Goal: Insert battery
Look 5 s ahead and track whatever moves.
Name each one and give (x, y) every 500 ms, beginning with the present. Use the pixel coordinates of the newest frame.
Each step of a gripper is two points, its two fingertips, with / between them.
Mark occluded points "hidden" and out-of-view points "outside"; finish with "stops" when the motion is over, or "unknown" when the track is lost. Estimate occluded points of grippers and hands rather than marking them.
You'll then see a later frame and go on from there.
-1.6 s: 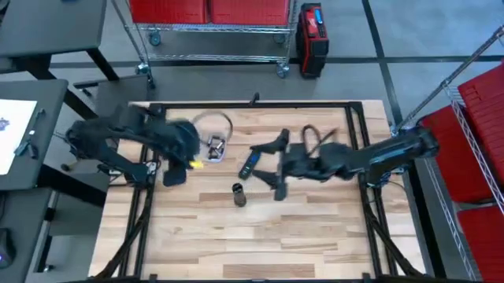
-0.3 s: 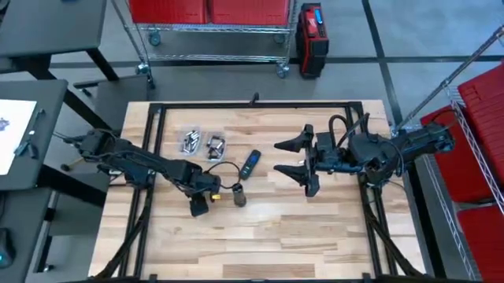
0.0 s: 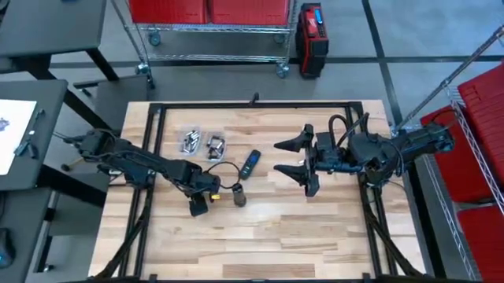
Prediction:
left gripper: (212, 200)/(212, 188) (212, 200)/(212, 189) (212, 200)/(212, 190) (213, 199)/(213, 191) (214, 198)/(214, 191) (214, 198)/(214, 191) (214, 198)/(214, 191) (213, 198)/(214, 192) (216, 194)/(217, 188) (209, 182)/(211, 177) (205, 177)/(208, 172)
right gripper: (273, 167)/(274, 145) (273, 167)/(274, 145) (273, 166)/(273, 145) (272, 166)/(273, 145) (272, 166)/(273, 145) (272, 165)/(273, 144) (273, 164)/(274, 143) (273, 164)/(274, 142) (274, 170)/(276, 150) (269, 198)/(271, 180) (248, 208)/(250, 191)

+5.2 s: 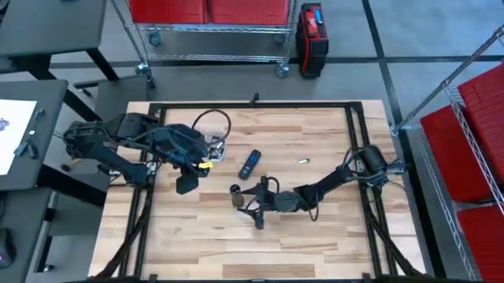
black flashlight: (237, 197) (236, 195) (236, 192) (241, 190) (253, 184) (260, 180) (262, 181) (264, 183) (264, 183) (263, 182) (262, 179)
left gripper: (204, 176)/(207, 171) (204, 177)/(207, 171) (204, 177)/(207, 171) (204, 177)/(208, 171) (218, 175)/(223, 169) (234, 173)/(239, 167) (241, 173)/(246, 167) stops
right gripper: (237, 209)/(239, 193) (233, 203)/(235, 193) (231, 198)/(235, 190) (237, 198)/(242, 189) (253, 198)/(260, 186) (266, 199)/(274, 185) (271, 201)/(278, 187) (274, 203)/(281, 189) (274, 202)/(281, 189) (273, 201)/(280, 188) (271, 197)/(278, 185)

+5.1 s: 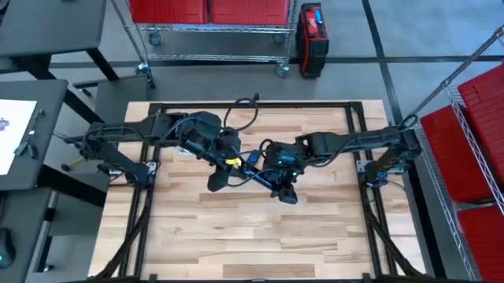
black flashlight: (261, 178) (261, 180) (262, 181) (264, 187) (266, 190) (269, 194) (269, 198) (269, 200) (269, 200) (271, 200) (263, 189)
left gripper: (244, 173)/(250, 166) (244, 174)/(250, 167) (242, 175)/(248, 168) (241, 181)/(246, 172) (240, 180)/(246, 172) (239, 181)/(245, 172) (239, 186)/(243, 174) (239, 186)/(243, 177) (239, 185)/(244, 179) (243, 186)/(240, 177) (239, 178)/(242, 166)
right gripper: (271, 197)/(278, 184) (270, 199)/(278, 186) (271, 199)/(278, 186) (274, 204)/(281, 189) (276, 208)/(284, 192) (278, 212)/(286, 195) (277, 217)/(285, 200) (279, 219)/(286, 201) (279, 219)/(286, 201) (280, 221)/(287, 203) (270, 209)/(278, 191)

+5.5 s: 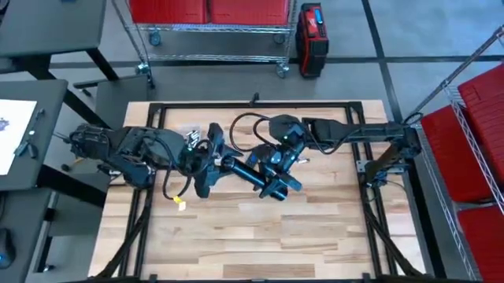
black flashlight: (254, 178) (254, 178) (250, 178) (246, 177) (245, 173) (244, 168) (237, 165) stops
left gripper: (235, 171)/(243, 155) (234, 170)/(243, 154) (233, 170)/(244, 152) (232, 168)/(244, 149) (234, 158)/(239, 139) (213, 144)/(210, 126) (211, 150)/(207, 134) (217, 159)/(217, 144) (222, 163)/(224, 150) (220, 161)/(223, 153) (222, 164)/(225, 157)
right gripper: (261, 197)/(269, 179) (260, 197)/(269, 179) (255, 197)/(265, 179) (250, 196)/(261, 178) (246, 193)/(257, 174) (245, 186)/(256, 170) (241, 178)/(250, 165) stops

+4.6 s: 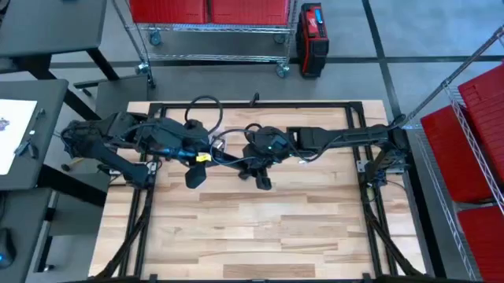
black flashlight: (234, 164) (238, 166) (244, 174) (248, 178) (252, 182) (257, 189) (251, 182) (246, 176) (242, 169) (236, 159) (233, 157)
left gripper: (220, 161)/(223, 154) (223, 164)/(226, 157) (225, 171)/(228, 163) (225, 176)/(228, 168) (226, 177)/(229, 169) (228, 180)/(232, 171) (224, 172)/(227, 164) (218, 164)/(220, 154) (210, 156)/(207, 141) (209, 152)/(207, 137) (209, 149)/(208, 134)
right gripper: (239, 175)/(247, 164) (241, 178)/(250, 165) (251, 188)/(258, 174) (257, 193)/(264, 177) (260, 197)/(267, 181) (265, 207)/(272, 189) (258, 201)/(266, 183) (252, 195)/(261, 178) (244, 185)/(254, 170) (235, 174)/(247, 162) (230, 173)/(244, 162)

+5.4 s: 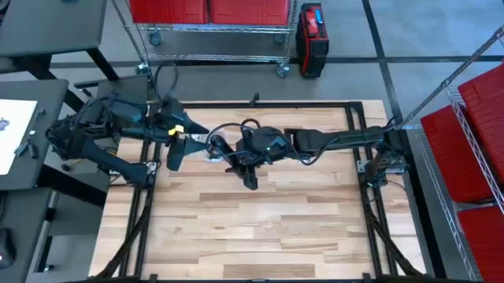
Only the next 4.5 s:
black flashlight: (231, 156) (232, 158) (234, 161) (235, 161) (237, 164) (243, 171) (250, 178) (255, 184) (253, 178) (250, 177)
left gripper: (209, 146)/(209, 131) (217, 155)/(222, 141) (222, 158)/(228, 150) (223, 158)/(228, 151) (225, 161)/(230, 153) (227, 166)/(233, 156) (230, 172)/(235, 160) (232, 176)/(238, 161) (232, 170)/(240, 155) (227, 166)/(233, 148)
right gripper: (226, 171)/(241, 161) (230, 174)/(243, 163) (236, 176)/(246, 165) (238, 177)/(247, 165) (240, 179)/(250, 168) (248, 188)/(257, 174) (257, 198)/(265, 181) (263, 205)/(270, 186) (258, 199)/(266, 181) (254, 197)/(264, 180)

